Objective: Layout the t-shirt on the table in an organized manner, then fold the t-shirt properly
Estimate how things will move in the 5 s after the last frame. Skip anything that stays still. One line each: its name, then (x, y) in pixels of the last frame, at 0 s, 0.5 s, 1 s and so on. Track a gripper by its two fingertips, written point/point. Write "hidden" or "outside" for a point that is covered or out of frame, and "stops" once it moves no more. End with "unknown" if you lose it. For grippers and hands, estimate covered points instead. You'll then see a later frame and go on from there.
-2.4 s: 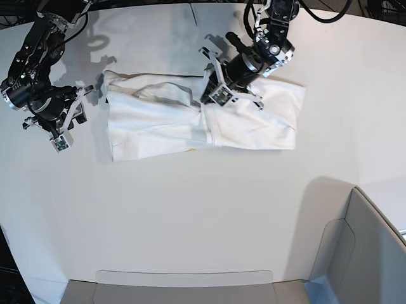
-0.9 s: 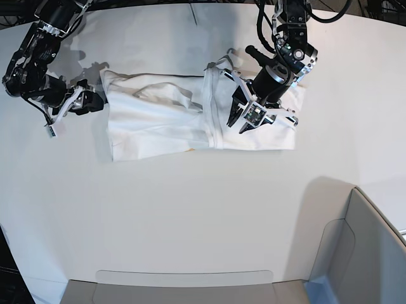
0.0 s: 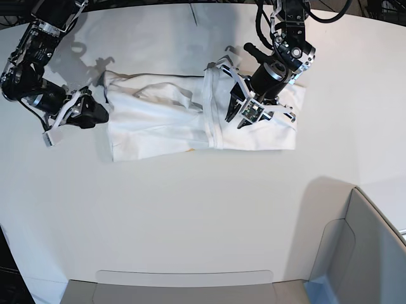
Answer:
white t-shirt: (200, 113) (205, 113) (202, 115) (180, 123) (168, 129) (185, 132) (200, 123) (203, 120) (208, 120) (211, 119) (213, 115)
robot's left gripper: (234, 123)/(225, 117) (234, 123)/(225, 116) (235, 124)/(226, 117) (267, 142)/(256, 138) (294, 136)/(283, 133) (299, 130)/(288, 127) (312, 124)/(301, 122) (310, 121)/(300, 119) (310, 121)/(300, 119) (308, 119)/(298, 117) (309, 134)/(302, 133)
robot's right gripper: (106, 121)/(94, 124) (137, 110)/(126, 114) (142, 108)/(137, 110) (104, 132)/(103, 132) (96, 157)/(94, 158) (146, 157)/(145, 159) (209, 111)/(208, 113) (225, 107)/(223, 112) (223, 114)/(222, 116) (253, 101)/(246, 119) (205, 140)/(199, 146)

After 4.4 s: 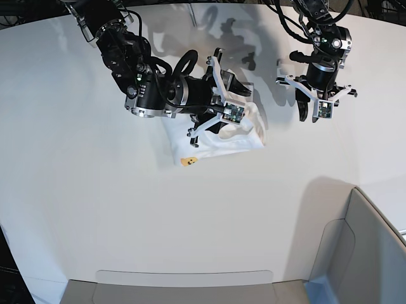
white t-shirt: (210, 120) (213, 115) (214, 115) (216, 117) (219, 120) (219, 119) (218, 120) stops
robot's left gripper: (309, 120)/(299, 118) (314, 127)/(304, 125) (239, 131)/(238, 131) (231, 125)/(230, 125) (247, 142)/(247, 142) (244, 108)/(243, 108) (284, 131)/(283, 131) (332, 112)/(332, 112) (360, 78)/(359, 78) (360, 53)/(359, 53) (359, 30)/(359, 30)
robot's right gripper: (244, 99)/(237, 116) (220, 143)/(208, 157) (192, 125)/(191, 125) (198, 120)/(198, 120) (193, 130)/(192, 130) (194, 127)/(194, 127) (201, 136)/(201, 136) (185, 114)/(184, 114) (164, 90)/(164, 90) (154, 60)/(153, 60) (149, 43)/(149, 43)

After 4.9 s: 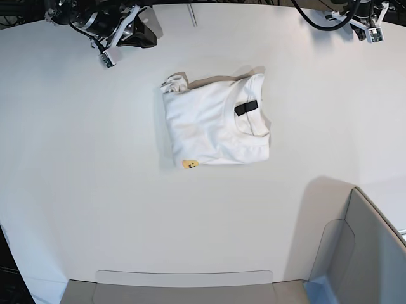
robot's left gripper: (360, 35)/(359, 35) (351, 8)/(351, 8) outside outside outside outside outside outside outside outside outside
robot's right gripper: (150, 47)/(150, 48) (146, 14)/(145, 14) outside outside outside outside outside outside outside outside outside

